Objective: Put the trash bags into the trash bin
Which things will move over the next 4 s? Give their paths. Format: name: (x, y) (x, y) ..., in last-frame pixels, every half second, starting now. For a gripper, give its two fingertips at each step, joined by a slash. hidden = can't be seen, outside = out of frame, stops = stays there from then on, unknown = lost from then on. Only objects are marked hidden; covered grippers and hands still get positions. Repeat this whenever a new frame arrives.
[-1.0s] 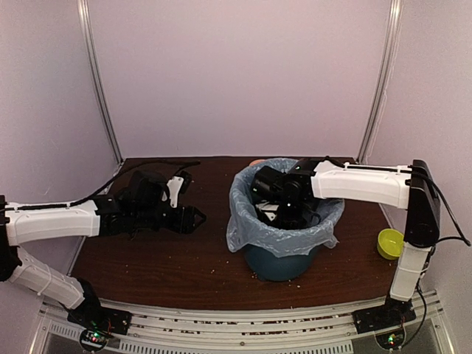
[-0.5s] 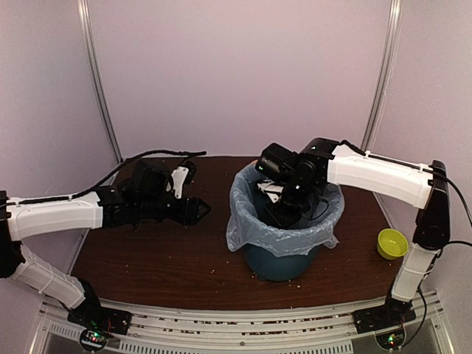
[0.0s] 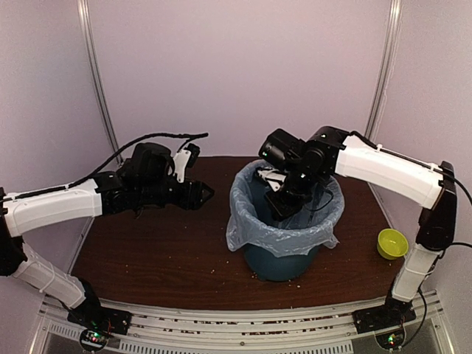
teal trash bin: (285, 221) (285, 221) (285, 221) (285, 221) (285, 221) (261, 208) (230, 191) (225, 187) (225, 187)
translucent blue trash bag: (285, 207) (285, 207) (285, 207) (285, 207) (285, 207) (261, 194) (230, 174) (225, 170) (225, 170)
robot's left gripper: (197, 187)/(213, 193) (200, 168)/(220, 174) (200, 151)/(227, 159) (193, 171)/(215, 184) (195, 184)/(213, 197) (184, 176)/(202, 188) (164, 176)/(185, 188) (150, 176)/(179, 184) (131, 132)/(163, 136)
robot's right gripper: (275, 217)/(275, 217) (276, 197)/(276, 197) (312, 159)/(323, 161) (348, 186)/(370, 190) (345, 226)/(362, 229) (306, 234)/(321, 235) (263, 196)/(279, 197) (292, 177)/(314, 177) (328, 106)/(360, 115)

